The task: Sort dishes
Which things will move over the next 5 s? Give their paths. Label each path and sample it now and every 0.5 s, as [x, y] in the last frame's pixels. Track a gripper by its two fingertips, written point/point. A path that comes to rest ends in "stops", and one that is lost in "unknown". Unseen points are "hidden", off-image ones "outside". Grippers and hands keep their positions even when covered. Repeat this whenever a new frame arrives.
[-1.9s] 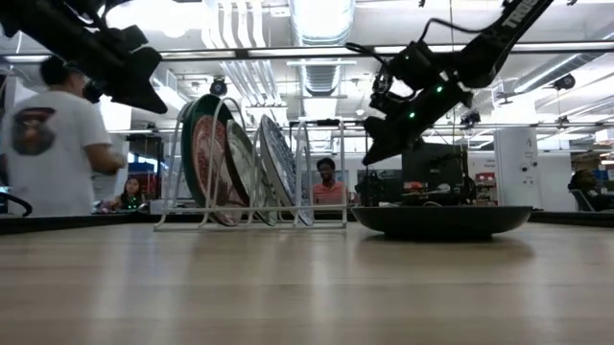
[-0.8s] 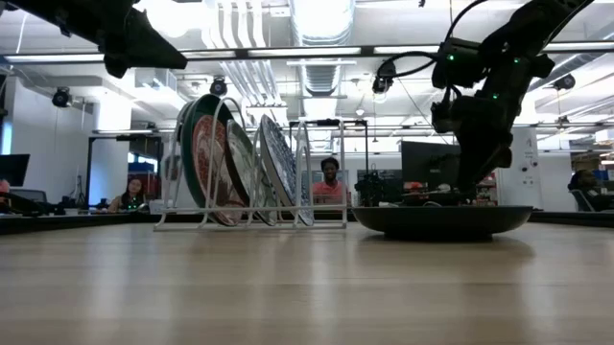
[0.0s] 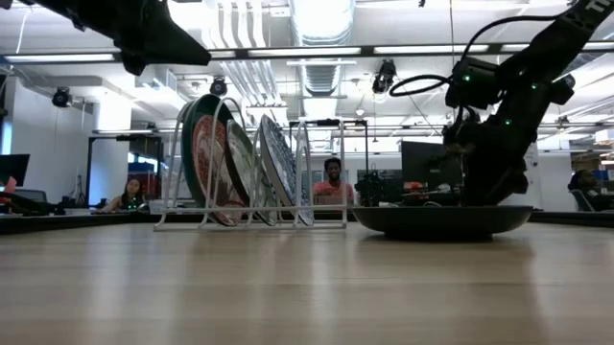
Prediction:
black plate: [441, 220] [461, 215] [443, 129] [393, 73] [351, 52] [318, 39] [301, 36] [305, 40] [317, 46] [331, 52] [328, 51]
robot's left gripper: [210, 62]/[211, 60] [225, 50]/[226, 48] [260, 27]/[262, 25] [285, 14]/[296, 6] [292, 25]/[312, 13] [276, 18]/[284, 17] [259, 10]/[261, 10] [270, 24]/[272, 24] [274, 27]/[277, 27] [304, 44]/[307, 45] [303, 41]/[306, 41]
robot's right gripper: [466, 215]/[473, 222] [472, 224]/[472, 224] [437, 133]/[437, 133] [411, 59]/[411, 59] [381, 36]/[381, 36] [365, 21]/[365, 21] [372, 38]/[375, 38] [414, 72]/[424, 67] [417, 69]/[427, 64] stops

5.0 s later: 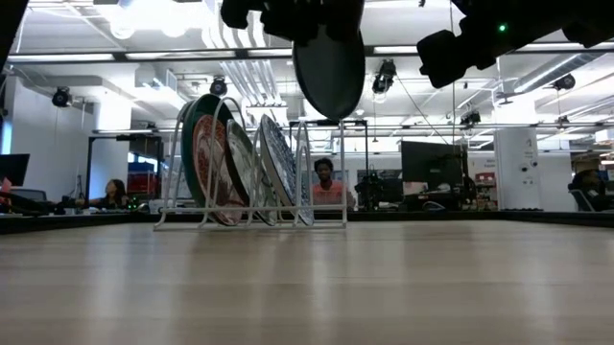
black plate: [328, 51] [323, 59] [321, 70] [318, 80] [319, 90] [329, 86] [335, 109] [337, 150] [339, 172] stops
robot's left gripper: [303, 41]/[306, 41] [300, 53]/[303, 53] [299, 63]/[301, 64] [296, 78]/[299, 78] [298, 93]/[304, 93] [304, 84]/[310, 84] [309, 87]/[315, 87] [303, 87]/[321, 87] [302, 29]/[323, 35] outside outside
robot's right gripper: [420, 72]/[429, 68] [420, 73]/[430, 69] [423, 76]/[431, 72] [422, 77]/[431, 73] [420, 76]/[429, 72] [419, 76]/[428, 72] [419, 76]/[428, 72] [420, 76]/[428, 72] [405, 77]/[412, 76] [388, 88]/[389, 88] [371, 126]/[371, 126]

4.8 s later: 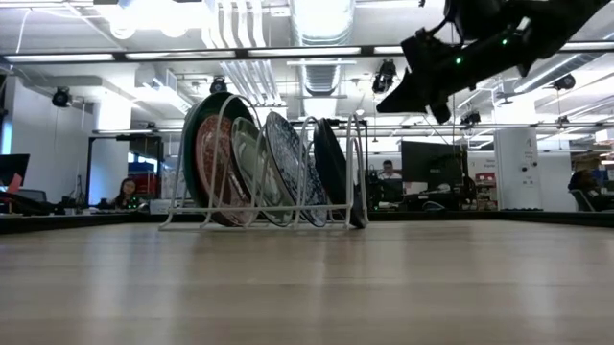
robot's left gripper: outside outside outside outside outside outside [174, 36]/[174, 36] [154, 75]/[154, 75] [156, 113]/[156, 113] [124, 119]/[124, 119] [117, 131]/[117, 131]
robot's right gripper: [376, 112]/[376, 112] [353, 135]/[353, 135] [347, 149]/[347, 149] [373, 164]/[373, 164] [399, 120]/[399, 120] [426, 105]/[426, 105] [414, 93]/[414, 93] [450, 52]/[450, 52] [484, 63]/[484, 63] [485, 79]/[485, 80] [488, 72]/[488, 72]

